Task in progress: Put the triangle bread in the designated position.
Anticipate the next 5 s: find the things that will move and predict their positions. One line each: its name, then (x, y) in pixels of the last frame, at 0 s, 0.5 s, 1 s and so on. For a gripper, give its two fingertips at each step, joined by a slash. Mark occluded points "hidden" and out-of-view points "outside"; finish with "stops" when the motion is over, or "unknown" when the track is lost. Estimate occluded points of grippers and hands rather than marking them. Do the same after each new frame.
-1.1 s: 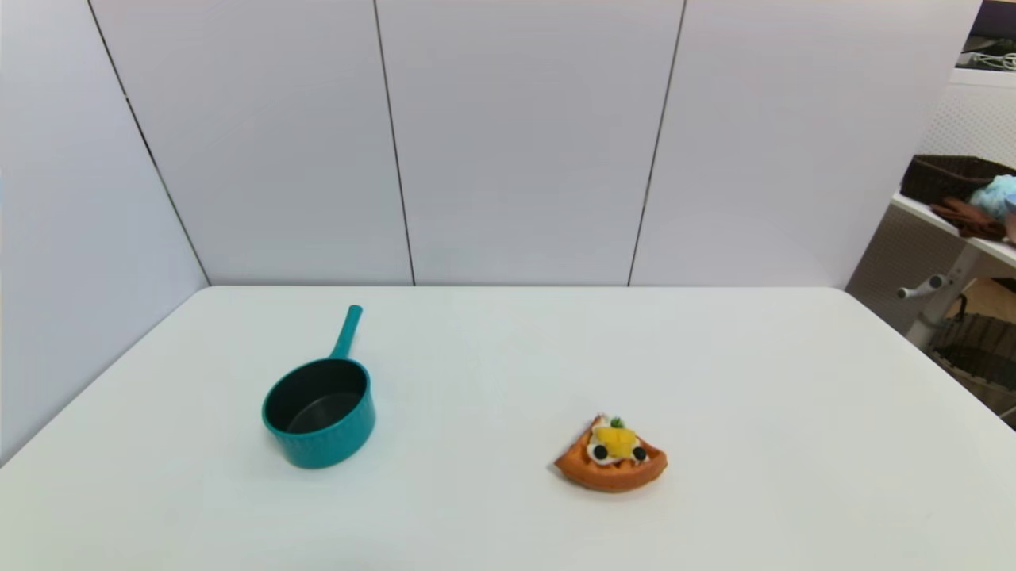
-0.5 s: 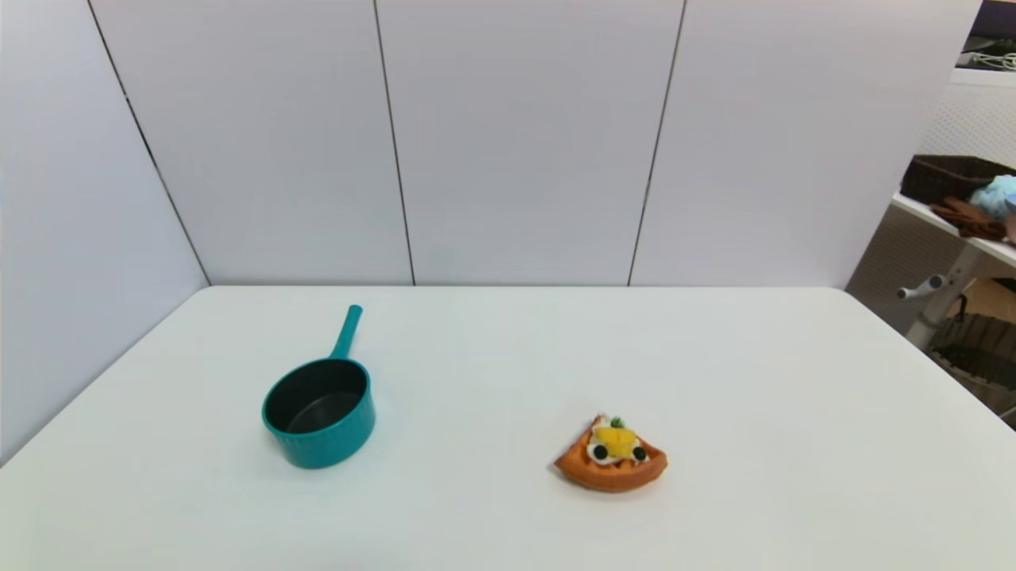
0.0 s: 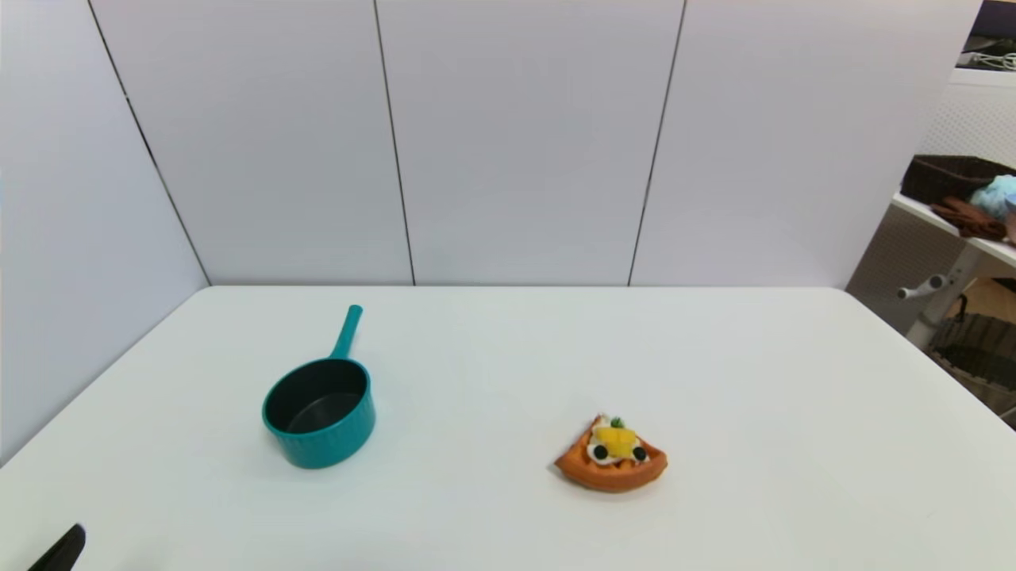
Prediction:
triangular toy bread with toppings: (611, 455) (611, 455) (611, 455) (611, 455) (611, 455) (611, 455) (612, 456) (614, 450) (572, 386) (424, 264) (268, 251)
robot's left gripper: outside/(58, 545) (294, 245)/(373, 315) (606, 295)/(676, 387) (599, 365)/(661, 454) (593, 382)/(657, 466) (594, 406)/(657, 491) (598, 423)/(648, 493) (604, 444)/(633, 486) (581, 372)/(612, 407) (409, 236)/(441, 255) (244, 236)/(284, 245)

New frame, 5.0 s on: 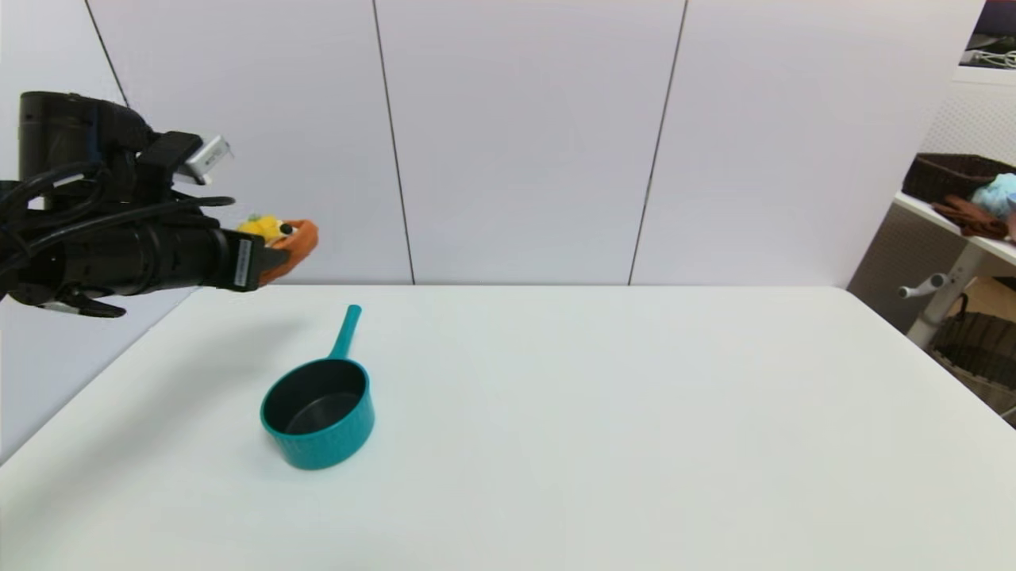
triangular toy bread with toppings: (268, 251) (232, 319) (229, 381) (216, 406) (217, 413) (217, 420) stops
robot's left gripper: (244, 236)/(284, 245) (207, 308)/(249, 308) (202, 379)/(244, 378) (182, 400)/(234, 398) (159, 400)/(236, 398) (89, 381)/(190, 388) outside/(90, 457) outside outside outside outside

